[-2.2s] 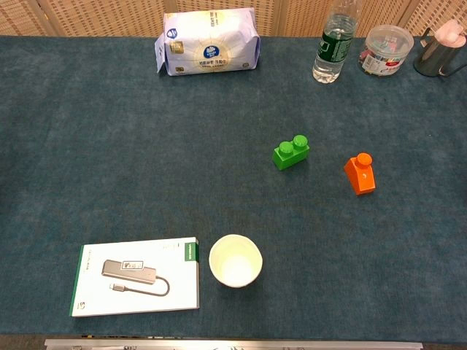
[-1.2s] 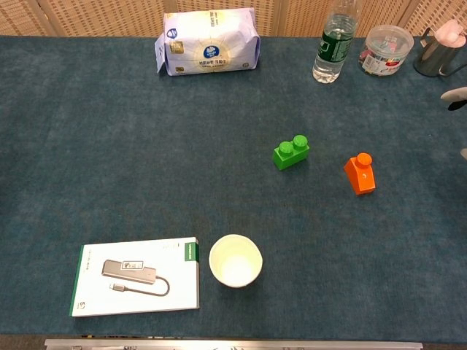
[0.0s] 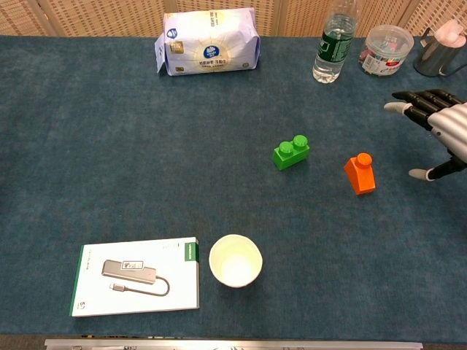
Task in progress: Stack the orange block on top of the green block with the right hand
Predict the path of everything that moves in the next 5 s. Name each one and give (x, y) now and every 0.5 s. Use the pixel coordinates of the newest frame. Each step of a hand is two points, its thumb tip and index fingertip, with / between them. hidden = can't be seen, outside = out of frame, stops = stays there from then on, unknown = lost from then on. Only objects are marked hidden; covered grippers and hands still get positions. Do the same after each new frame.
orange block: (360, 174) (360, 174) (359, 174) (350, 179) (349, 178) (349, 178) (348, 178) (348, 177) (348, 177) (343, 173) (323, 147)
right robot hand: (409, 173)/(385, 106) (390, 176)/(364, 111) (372, 179)/(345, 115) (355, 190)/(327, 125) (352, 191)/(325, 134) (361, 180)/(339, 139) (361, 179)/(343, 148) (359, 182)/(344, 158) (359, 181)/(348, 161) (353, 176)/(345, 157) (334, 151)/(325, 130)

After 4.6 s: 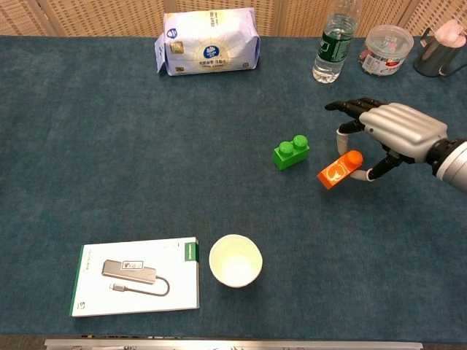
orange block: (340, 170) (318, 141) (304, 117) (303, 122) (303, 130) (301, 135) (297, 136) (297, 136) (297, 140) stops
right robot hand: (350, 174)/(342, 154) (330, 145)/(321, 124) (315, 122)/(307, 101) (313, 126)/(306, 107) (313, 133)/(305, 114) (310, 139)/(303, 120) (306, 140)/(299, 122) (306, 140)/(299, 122) (307, 144)/(299, 125) (307, 145)/(297, 127) (314, 145)/(293, 110)

